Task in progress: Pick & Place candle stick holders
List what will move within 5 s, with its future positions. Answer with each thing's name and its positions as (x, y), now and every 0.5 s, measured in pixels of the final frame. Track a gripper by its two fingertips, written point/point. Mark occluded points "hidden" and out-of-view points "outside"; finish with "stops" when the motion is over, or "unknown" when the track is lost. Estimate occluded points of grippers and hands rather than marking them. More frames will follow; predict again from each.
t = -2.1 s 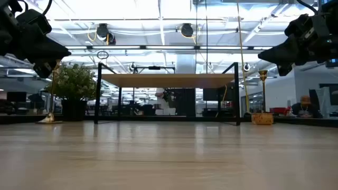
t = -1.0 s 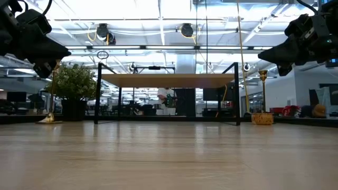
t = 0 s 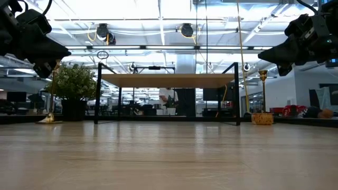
robot's left gripper: (70, 54)/(69, 52) (70, 54)/(69, 52) (80, 23)/(79, 21) (80, 2)/outside (88, 5)/(89, 4) (66, 30)/(68, 29) (65, 35)/(66, 34) (62, 38)/(69, 37) (63, 43)/(78, 45) (66, 45)/(81, 48) (50, 55)/(67, 59)

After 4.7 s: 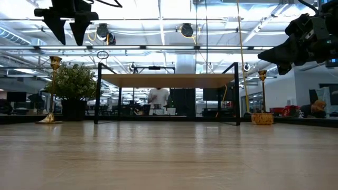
tall brass candlestick holder: (52, 92) (52, 92) (52, 92) (52, 92) (52, 92) (52, 92) (52, 92) (53, 84) (99, 51) (157, 16) (146, 27)
robot's left gripper: (63, 46)/(79, 48) (49, 54)/(67, 57) (44, 58)/(62, 62) (42, 66)/(59, 71) (45, 67)/(58, 71) (50, 68)/(59, 71) (50, 69)/(58, 71) (58, 61)/(65, 60) (106, 34)/(112, 26) (138, 2)/outside (135, 9)/(141, 6)

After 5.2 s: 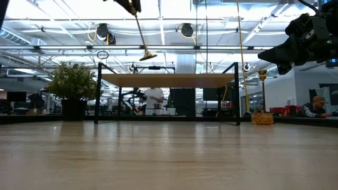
tall brass candlestick holder: (140, 32) (130, 52) (127, 56) stops
robot's left gripper: (134, 18)/(140, 16) (127, 40)/(132, 39) (126, 41)/(132, 40) (127, 41)/(132, 41) (126, 41)/(132, 41) (124, 41)/(133, 41) (127, 40)/(136, 38) (120, 24)/(129, 21) (106, 10)/(115, 6) (112, 4)/outside (115, 27)/(125, 19)
robot's right gripper: (258, 57)/(258, 57) (258, 57)/(258, 57) (258, 57)/(258, 57) (258, 57)/(258, 57) (258, 57)/(258, 57) (258, 57)/(258, 57) (258, 57)/(258, 57) (258, 57)/(258, 57) (255, 36)/(255, 36) (260, 29)/(260, 29) (260, 28)/(260, 28)

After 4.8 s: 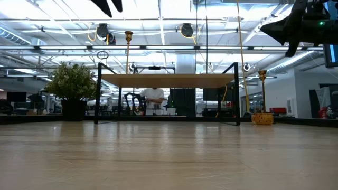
robot's left gripper: (112, 21)/(122, 16) (111, 33)/(120, 22) (101, 42)/(106, 29) (99, 45)/(103, 32) stops
robot's right gripper: (260, 29)/(260, 29) (260, 31)/(260, 31) (245, 30)/(245, 30) (250, 37)/(250, 37) (259, 52)/(261, 52) (259, 56)/(267, 56) (258, 66)/(268, 65) (259, 68)/(269, 67) (260, 69)/(269, 69) (262, 72)/(270, 72) (261, 73)/(270, 72)

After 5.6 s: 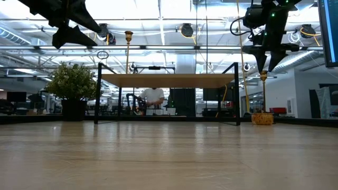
shorter brass candlestick holder: (264, 98) (264, 98) (263, 98) (264, 98) (264, 98) (264, 98) (261, 93) (256, 79) (245, 53) (220, 36) (198, 27)
robot's left gripper: (98, 46)/(103, 33) (98, 46)/(103, 33) (98, 46)/(103, 33) (98, 45)/(103, 33) (98, 45)/(103, 33) (98, 45)/(103, 33) (98, 45)/(103, 32) (104, 38)/(108, 24) (109, 38)/(114, 24) (128, 21)/(131, 6) outside
robot's right gripper: (260, 73)/(269, 72) (258, 79)/(267, 78) (253, 79)/(262, 79) (256, 80)/(264, 80) (257, 80)/(263, 80) (257, 80)/(264, 80) (256, 76)/(262, 76) (254, 63)/(260, 64) (249, 32)/(255, 33) (226, 13)/(230, 16) (196, 8)/(199, 14)

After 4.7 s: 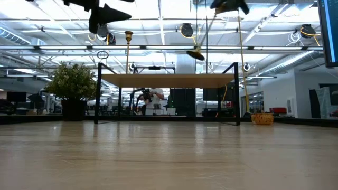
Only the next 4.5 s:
shorter brass candlestick holder: (206, 34) (192, 22) (178, 11) (173, 8) (166, 5) (158, 6) (162, 7) (157, 9) (139, 14) (121, 13)
robot's left gripper: (133, 15)/outside outside outside outside outside outside outside outside (167, 2)/(168, 0) outside
robot's right gripper: (211, 10)/(214, 15) (191, 1)/(193, 8) outside outside outside outside outside outside outside outside

